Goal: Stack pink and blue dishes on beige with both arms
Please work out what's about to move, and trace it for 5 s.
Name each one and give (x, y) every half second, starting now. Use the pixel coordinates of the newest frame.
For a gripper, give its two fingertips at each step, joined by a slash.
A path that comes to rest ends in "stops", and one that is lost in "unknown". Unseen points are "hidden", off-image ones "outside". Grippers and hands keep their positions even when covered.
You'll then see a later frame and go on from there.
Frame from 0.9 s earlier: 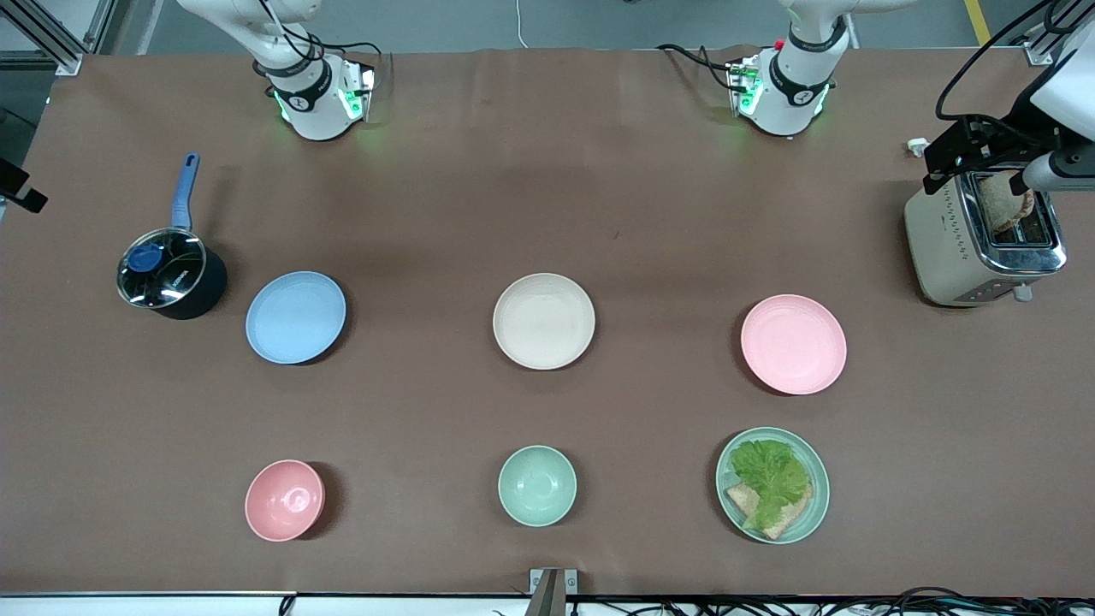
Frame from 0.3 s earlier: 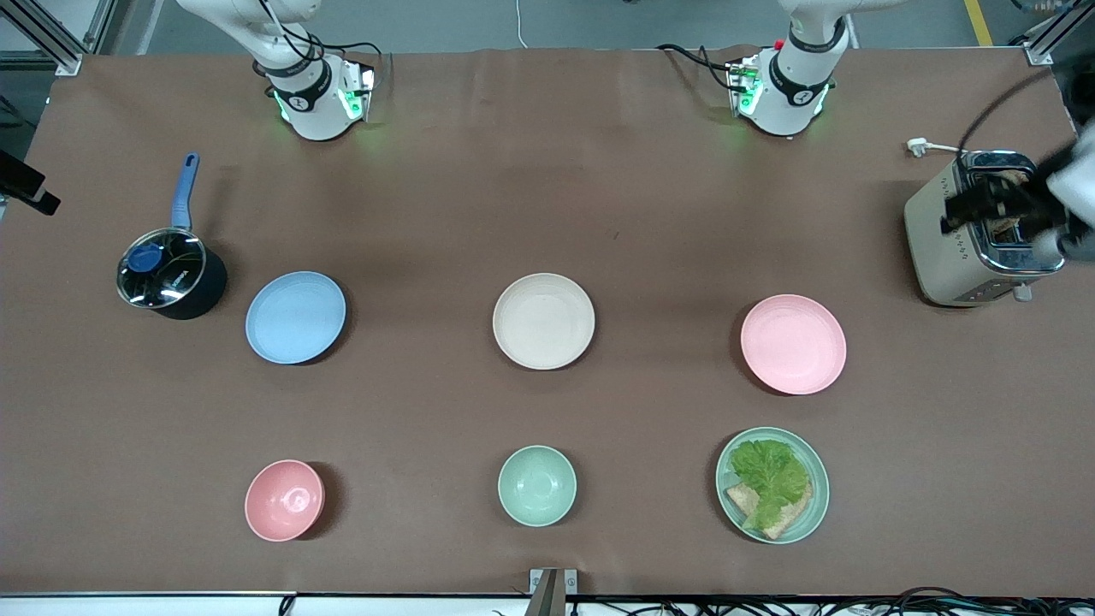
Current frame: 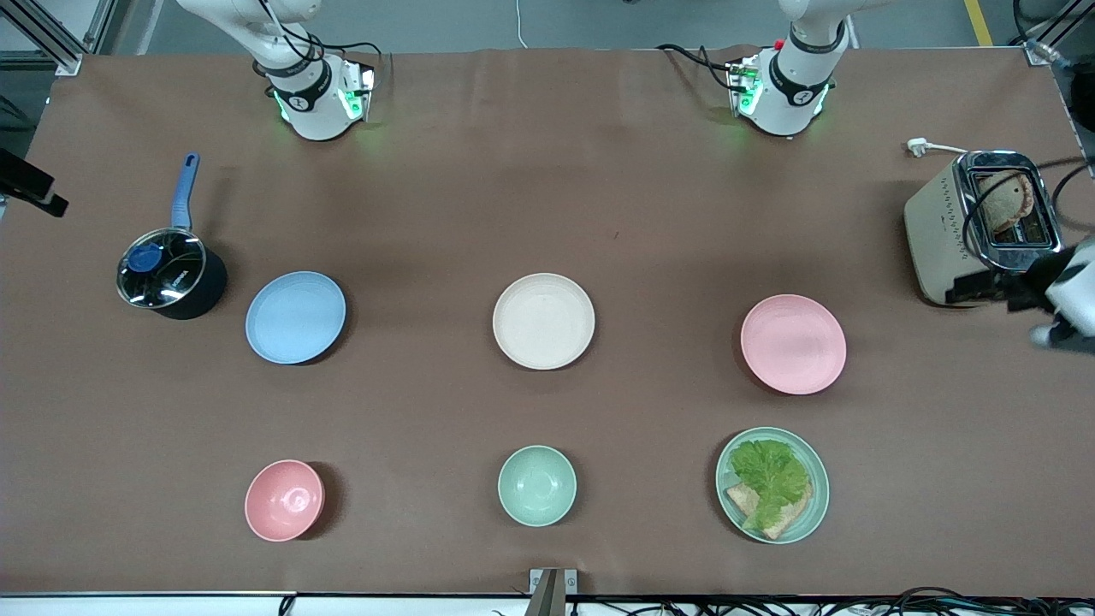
pink plate: (794, 344) (794, 344) (794, 344) (731, 333) (663, 321) (614, 318) (575, 319) (548, 320) stops
blue plate: (296, 317) (296, 317) (296, 317) (296, 317) (296, 317) (300, 321) (306, 327) (344, 335) (450, 339) (512, 329) (531, 320)
robot's left gripper: (949, 299)/(1007, 306) (869, 338)/(909, 349) (826, 350)/(847, 356) (825, 356)/(827, 357) (738, 334)/(742, 334) (618, 304)/(621, 304) (590, 308)/(593, 308) (591, 318)/(602, 318) (678, 344)/(729, 342) (809, 324)/(879, 317) (924, 235)/(1008, 235)
robot's right gripper: outside/(62, 210) (113, 291)/(164, 285) (190, 332)/(230, 320) (221, 345)/(256, 328) (249, 334)/(270, 322) (264, 327)/(266, 326) (256, 328)/(258, 328) (297, 332)/(300, 332) (397, 335)/(400, 336) (471, 319)/(473, 319) (484, 314)/(486, 314)

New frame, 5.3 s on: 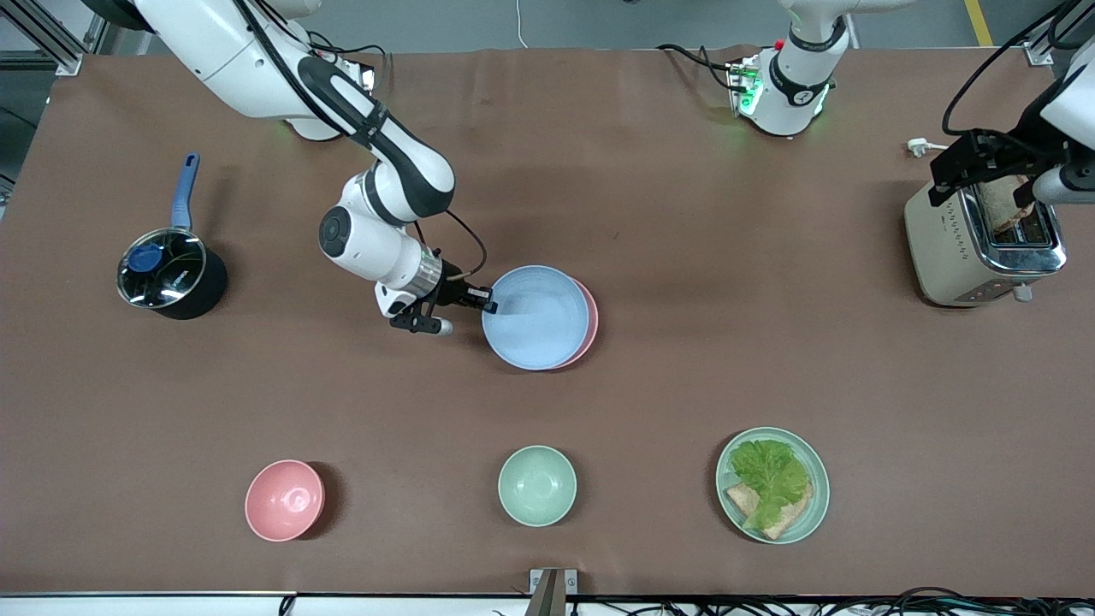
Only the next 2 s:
robot's left gripper: (934, 200)/(1012, 201) (931, 189)/(1008, 190) (920, 185)/(997, 186) (915, 183)/(991, 183) (932, 179)/(1009, 180)
robot's right gripper: (491, 308)/(493, 308) (485, 307)/(501, 308) (418, 336)/(454, 341) (274, 347)/(319, 353) (98, 306)/(152, 322)

